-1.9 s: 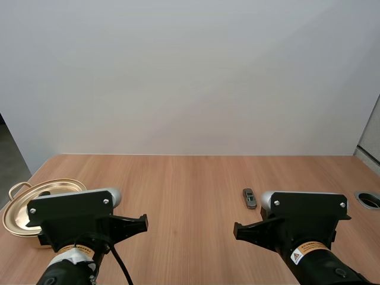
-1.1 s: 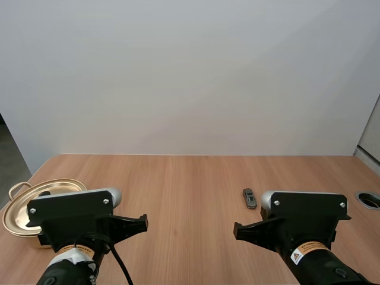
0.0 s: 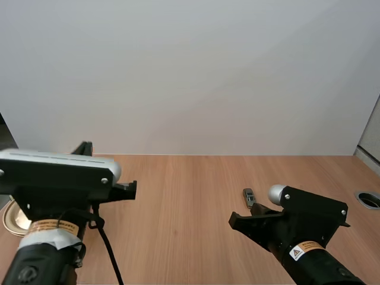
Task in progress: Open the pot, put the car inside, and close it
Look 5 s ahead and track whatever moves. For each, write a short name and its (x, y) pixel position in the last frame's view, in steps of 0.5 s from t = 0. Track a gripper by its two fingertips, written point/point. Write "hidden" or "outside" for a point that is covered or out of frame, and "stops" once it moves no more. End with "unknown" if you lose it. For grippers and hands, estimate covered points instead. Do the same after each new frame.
gold pot lid with black knob: (45, 207) (45, 207) (45, 207) (45, 207) (45, 207) (45, 207) (45, 207) (45, 207) (45, 207) (51, 198) (55, 163)
gold pot with two handles: (47, 214) (47, 214) (47, 214) (47, 214) (47, 214) (47, 214) (47, 214) (47, 214) (47, 214) (51, 211) (53, 210)
left gripper: (84, 142)/(90, 142) (55, 105)/(63, 105) (31, 85)/(40, 87) (43, 89)/(52, 91) (56, 107)/(64, 109) (47, 132)/(54, 134) (35, 159)/(42, 160) (28, 176)/(52, 176) (33, 196)/(58, 192) (42, 190)/(58, 188) (48, 160)/(59, 158)
right gripper: (252, 207)/(256, 204) (255, 184)/(259, 180) (273, 138)/(279, 136) (292, 124)/(299, 122) (257, 175)/(262, 173) (254, 158)/(259, 156) (259, 144)/(265, 142) (258, 145)/(264, 144) (258, 145)/(264, 144) (261, 146)/(267, 144) (272, 132)/(278, 131)

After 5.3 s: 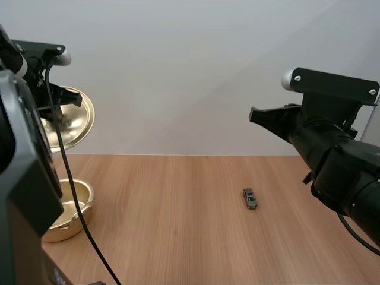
gold pot lid with black knob: (56, 119) (57, 99) (58, 83) (56, 84) (62, 80) (68, 76) (71, 74) (75, 72) (75, 60) (74, 45) (74, 36)
left gripper: (49, 120)/(59, 118) (51, 101)/(62, 98) (53, 85)/(64, 83) (51, 86)/(63, 84) (57, 82)/(69, 80) (63, 78)/(74, 76) (65, 77)/(76, 75) (69, 75)/(80, 72) (69, 63)/(81, 60) (68, 48)/(80, 46) (68, 39)/(80, 36)
right gripper: (286, 111)/(292, 111) (267, 68)/(291, 66) (258, 38)/(295, 37) (249, 42)/(279, 59) (217, 84)/(246, 100) (236, 125)/(260, 133) (250, 166)/(275, 167) (248, 185)/(273, 183) (246, 190)/(268, 186) (245, 191)/(264, 187) (242, 192)/(261, 188)

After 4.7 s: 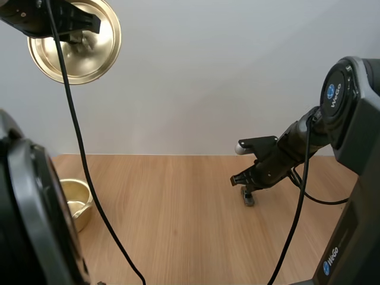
gold pot lid with black knob: (74, 39) (74, 33) (73, 28) (73, 25) (69, 17) (62, 0) hidden hidden hidden (14, 59) (46, 143)
dark gray toy car: (248, 197) (248, 197) (248, 197) (248, 196) (214, 177) (134, 160) (71, 192) (64, 199) (59, 217) hidden (55, 220)
left gripper: (68, 43)/(80, 40) (68, 36)/(80, 34) (67, 30)/(80, 27) (67, 27)/(80, 24) (66, 23)/(78, 21) outside outside outside outside (0, 50)/(10, 49) (36, 139)/(47, 137)
right gripper: (244, 192)/(262, 187) (241, 193)/(260, 188) (239, 193)/(258, 189) (240, 198)/(252, 195) (207, 178)/(219, 175) (128, 160)/(139, 156) (65, 192)/(77, 189) (58, 201)/(71, 197) (51, 191)/(74, 191) (121, 108)/(138, 112) (204, 73)/(219, 74)

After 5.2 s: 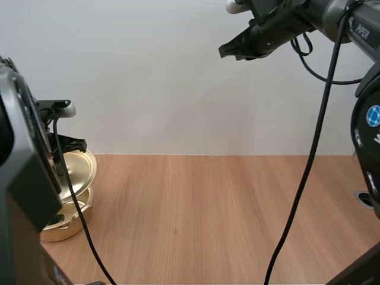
gold pot lid with black knob: (59, 177) (55, 191) (53, 199) stops
left gripper: (51, 175)/(62, 172) (49, 187)/(59, 185) (42, 199)/(62, 196) (34, 172)/(71, 172) (28, 95)/(72, 103) (77, 123)/(137, 125) (80, 123)/(144, 123) (82, 169)/(137, 173) (86, 192)/(134, 198) (93, 183)/(137, 185) (100, 174)/(140, 172)
right gripper: (237, 59)/(252, 59) (244, 54)/(258, 54) (248, 51)/(262, 51) (250, 56)/(265, 56) (255, 61)/(270, 61) (279, 64)/(298, 65) (303, 122)/(327, 119) (285, 173)/(309, 170) (274, 203)/(299, 201) stops

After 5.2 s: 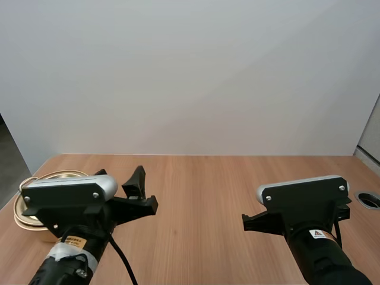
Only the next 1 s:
left gripper: (103, 170)/(141, 166) (96, 184)/(135, 181) (89, 198)/(129, 195)

